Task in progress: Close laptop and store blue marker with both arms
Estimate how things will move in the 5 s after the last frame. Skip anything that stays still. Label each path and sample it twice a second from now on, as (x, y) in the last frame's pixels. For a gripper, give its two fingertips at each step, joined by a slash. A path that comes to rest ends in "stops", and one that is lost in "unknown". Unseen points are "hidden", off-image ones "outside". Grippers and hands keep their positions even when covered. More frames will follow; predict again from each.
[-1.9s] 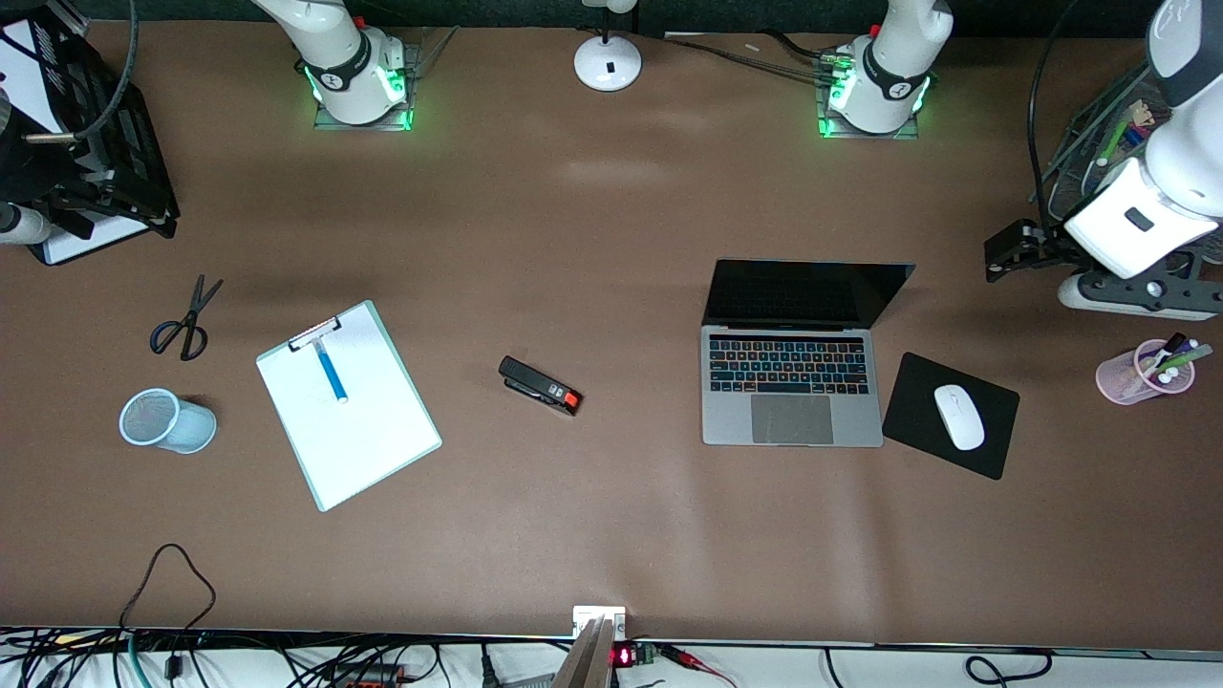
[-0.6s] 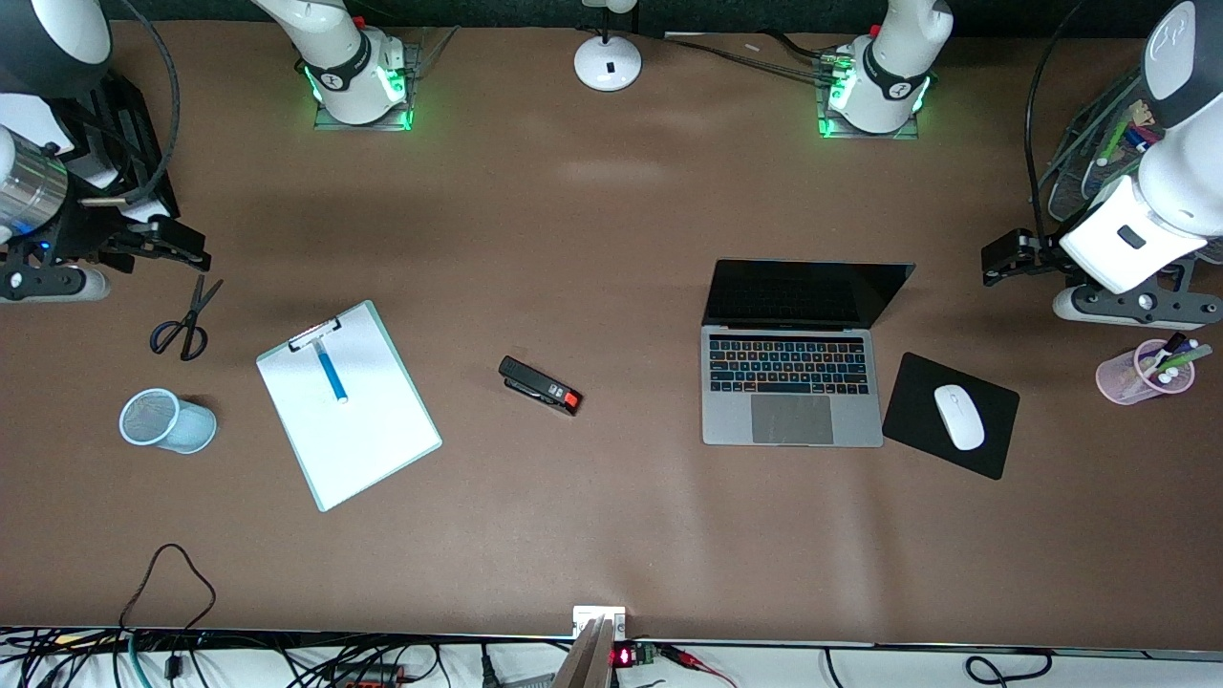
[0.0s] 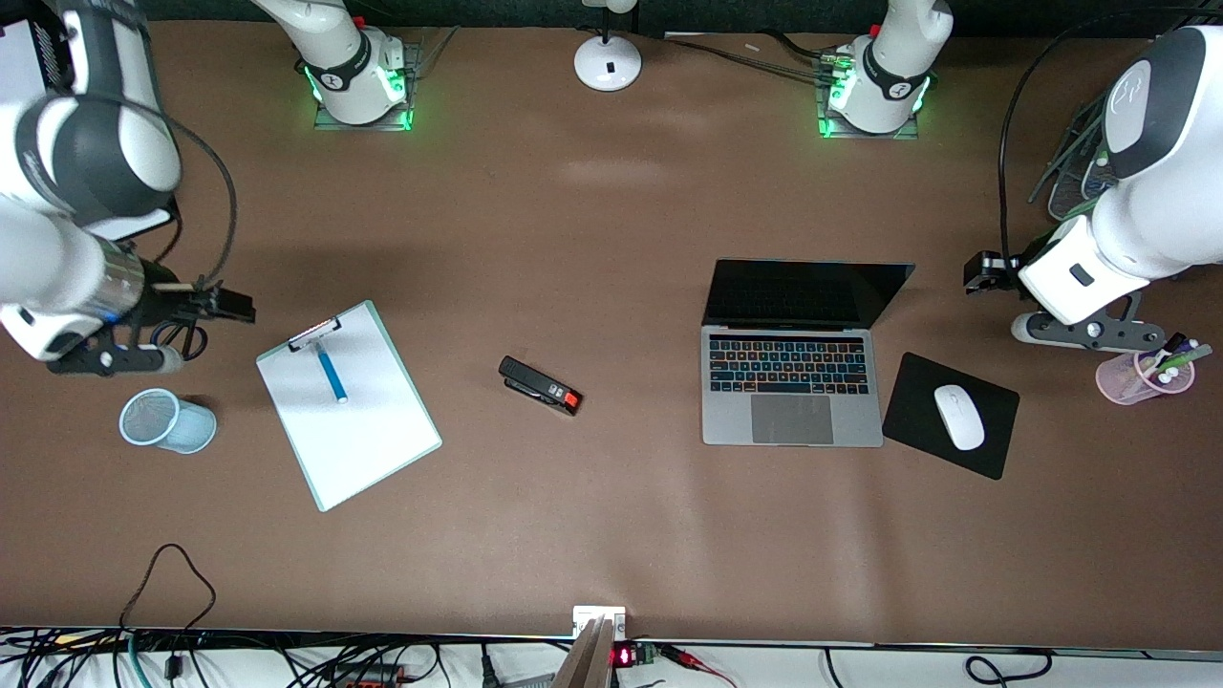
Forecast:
silver laptop: (797, 350) (797, 350) (797, 350) (797, 350) (797, 351) (796, 357) (794, 371) (791, 383) stops
robot's left gripper: (968, 291)/(1021, 297) (970, 256)/(972, 256) (858, 212)/(859, 212) (797, 213)/(798, 213) (819, 249)/(819, 249) (818, 278)/(818, 278) (816, 303)/(816, 303) (817, 323)/(817, 323) (818, 343)/(818, 343) (808, 363)/(809, 363) (804, 399)/(805, 399)
robot's right gripper: (184, 317)/(247, 316) (236, 348)/(295, 341) (261, 379)/(317, 359) (292, 397)/(333, 372) (320, 395)/(348, 372) (316, 393)/(340, 375) (319, 393)/(340, 377) (322, 398)/(342, 384) (326, 401)/(345, 387) stops

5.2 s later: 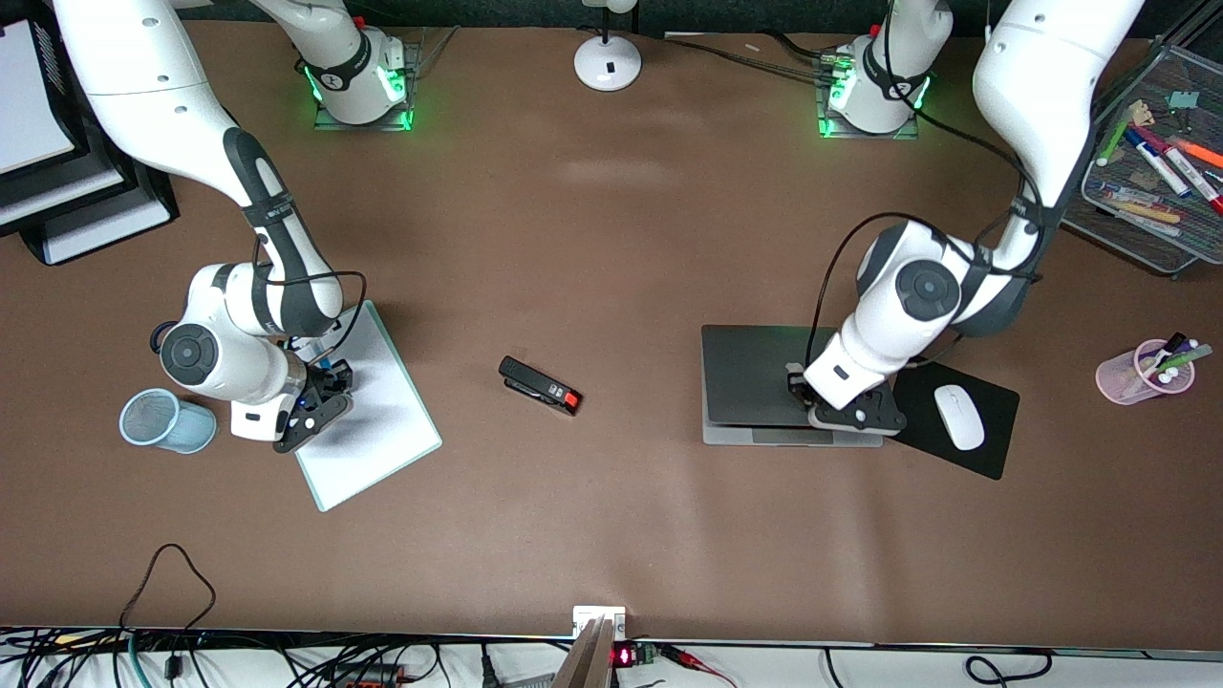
blue marker: (331, 371) (320, 376) (280, 376) (190, 368) (134, 363) (120, 380) (133, 393) (145, 397) (153, 406) (165, 421) (168, 422)
robot's left gripper: (805, 410)/(806, 411) (791, 417)/(792, 417) (790, 424)/(790, 424) (792, 426)/(793, 426) (823, 384)/(840, 386) (831, 340)/(897, 350) (873, 305)/(948, 315) (946, 301)/(1023, 309) (1016, 298)/(1091, 306) (1013, 276)/(1087, 285) (1001, 270)/(1079, 283)
robot's right gripper: (333, 402)/(343, 395) (329, 408)/(337, 402) (293, 409)/(302, 402) (218, 396)/(226, 386) (164, 384)/(170, 373) (139, 389)/(144, 377) (139, 397)/(144, 386) (147, 398)/(152, 387) (150, 400)/(156, 385) (131, 417)/(155, 363) (138, 409)/(157, 350)

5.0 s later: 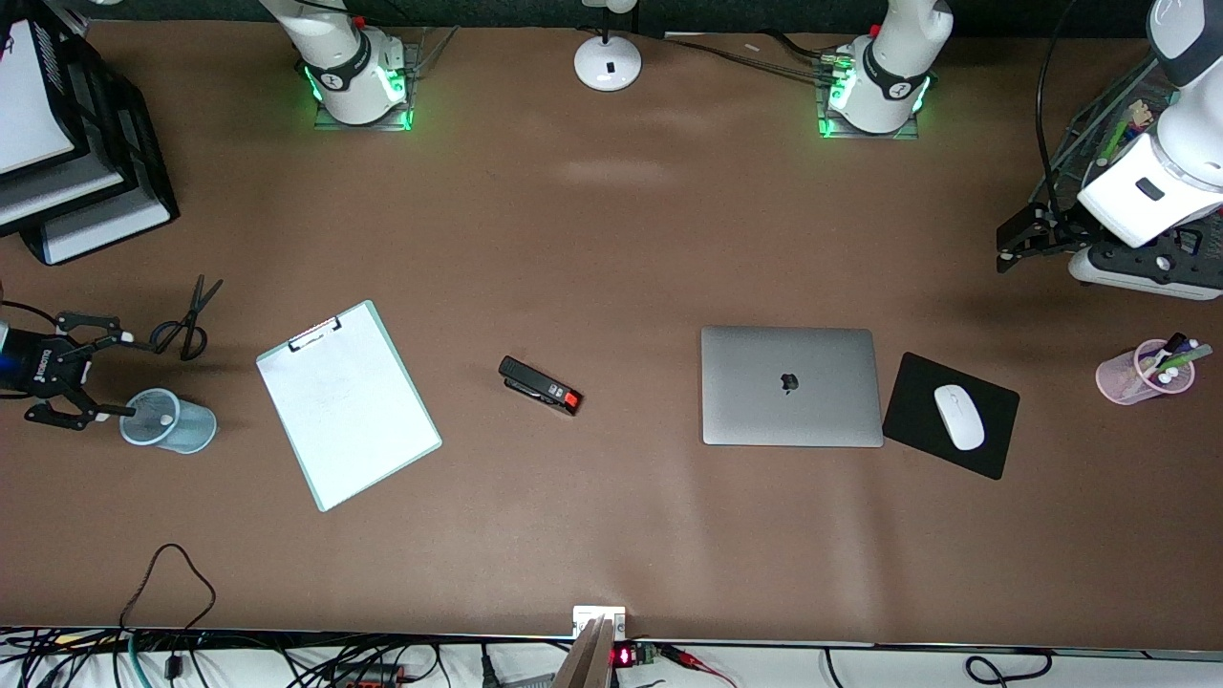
robot's right gripper: (138, 410)/(157, 351) (165, 394)/(189, 344) (170, 365)/(208, 322) (187, 316)/(244, 288) (173, 307)/(238, 282) (142, 308)/(212, 285) (42, 263)/(128, 256) (75, 238)/(159, 240) stops

